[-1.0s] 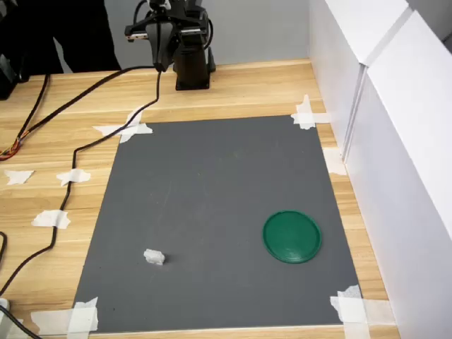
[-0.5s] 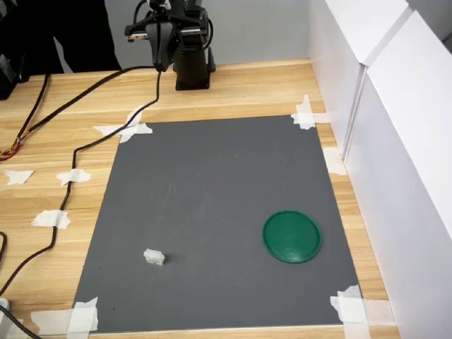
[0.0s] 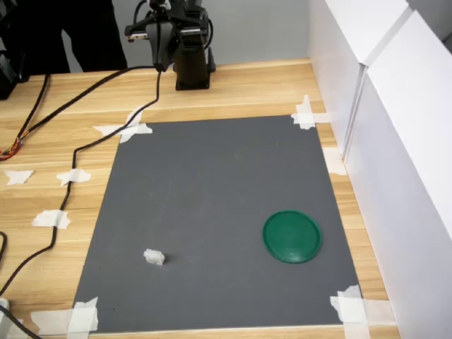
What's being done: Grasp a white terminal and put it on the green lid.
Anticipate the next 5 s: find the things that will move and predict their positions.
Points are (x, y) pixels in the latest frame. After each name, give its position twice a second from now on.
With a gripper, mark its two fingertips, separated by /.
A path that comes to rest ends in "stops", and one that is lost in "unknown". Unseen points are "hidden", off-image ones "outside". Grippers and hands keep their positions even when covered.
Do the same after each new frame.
gripper: (162, 72)/(162, 72) (162, 71)/(162, 71) (162, 71)/(162, 71) (154, 50)/(154, 50) (148, 54)/(148, 54) (146, 71)/(146, 71) (147, 105)/(144, 105) (172, 149)/(125, 158) (185, 211)/(138, 224) (193, 239)/(150, 251) (182, 233)/(139, 245)

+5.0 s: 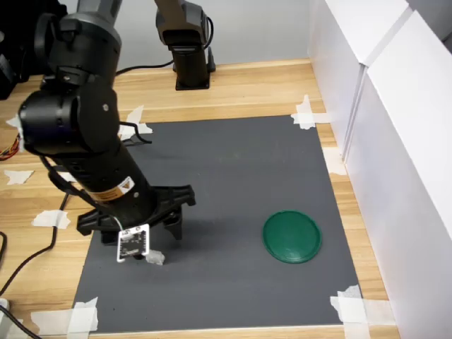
white terminal block: (154, 257) (154, 257) (154, 257) (154, 257) (152, 257) (151, 257) hidden (292, 224) (290, 231) stops
gripper: (182, 233)/(139, 245) (167, 234)/(124, 244) (172, 248)/(131, 257) (174, 251)/(134, 262) (166, 254)/(144, 260) (172, 247)/(152, 253) (263, 219)/(244, 231) (297, 220)/(280, 233) (294, 226)/(279, 240) (301, 220)/(268, 246) (235, 151)/(215, 157)

